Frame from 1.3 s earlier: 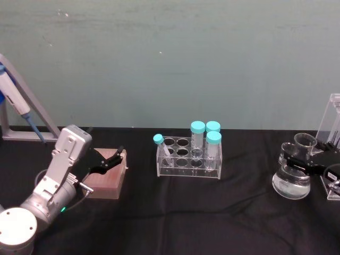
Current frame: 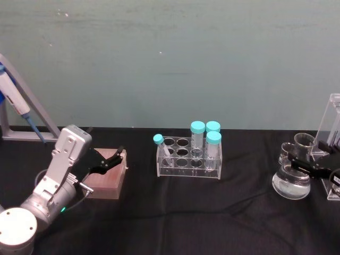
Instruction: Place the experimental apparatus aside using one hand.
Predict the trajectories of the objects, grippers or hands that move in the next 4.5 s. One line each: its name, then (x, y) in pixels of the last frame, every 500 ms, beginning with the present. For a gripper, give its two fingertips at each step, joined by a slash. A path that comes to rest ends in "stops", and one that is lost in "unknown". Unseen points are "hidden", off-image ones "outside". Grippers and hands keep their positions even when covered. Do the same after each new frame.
robot's right gripper: (292, 157)/(321, 146) (295, 159)/(325, 149) (298, 165)/(329, 155) (279, 175)/(307, 159) (261, 185)/(285, 165) stops

